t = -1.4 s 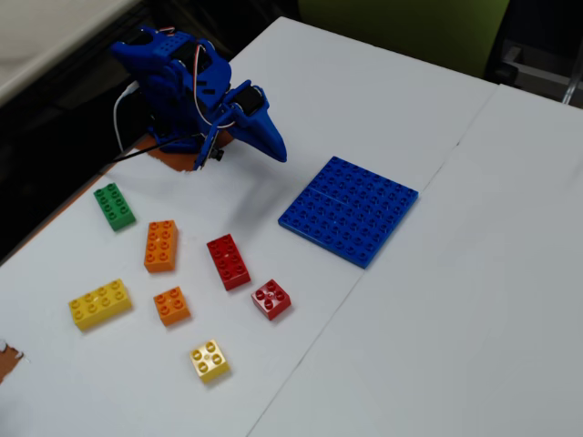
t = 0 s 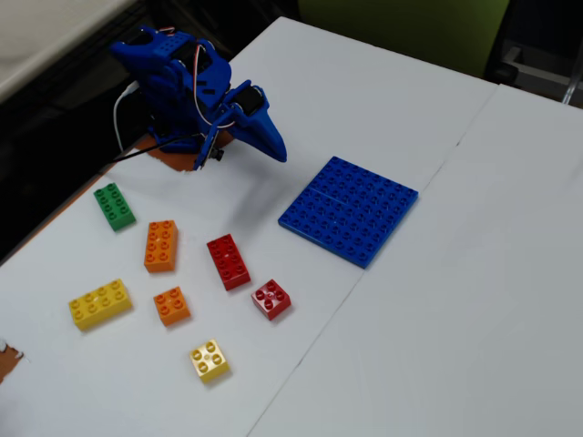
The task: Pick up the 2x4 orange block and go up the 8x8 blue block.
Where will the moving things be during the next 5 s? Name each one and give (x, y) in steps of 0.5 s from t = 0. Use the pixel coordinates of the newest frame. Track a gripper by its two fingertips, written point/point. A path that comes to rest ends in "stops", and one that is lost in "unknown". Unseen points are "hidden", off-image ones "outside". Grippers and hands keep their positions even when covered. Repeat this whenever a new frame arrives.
gripper: (284, 172)/(284, 172) (285, 171)/(285, 171) (273, 173)/(266, 179) (229, 147)/(228, 147) (173, 169)/(172, 169) (141, 219)/(135, 229) (137, 241)/(128, 268) (140, 238)/(134, 270) (139, 254)/(133, 287) (141, 255)/(135, 287) (145, 252)/(141, 285)

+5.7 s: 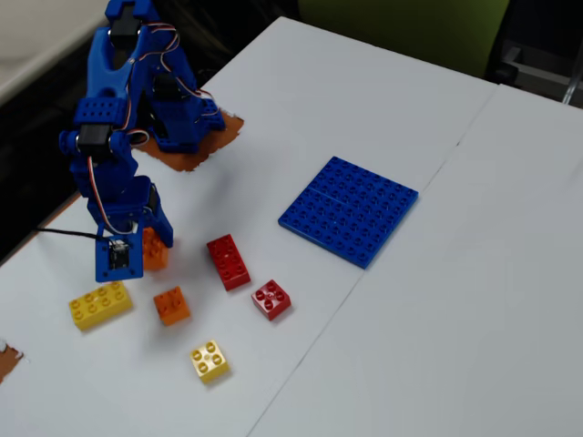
orange 2x4 block: (154, 244) (182, 207) (246, 176) (282, 172) (301, 169) (315, 166) (330, 163) stops
gripper: (145, 251)/(142, 268) (174, 221)/(174, 232) (233, 190)/(244, 195) (273, 183)/(289, 188) (305, 181)/(321, 188) (315, 174)/(331, 182) stops

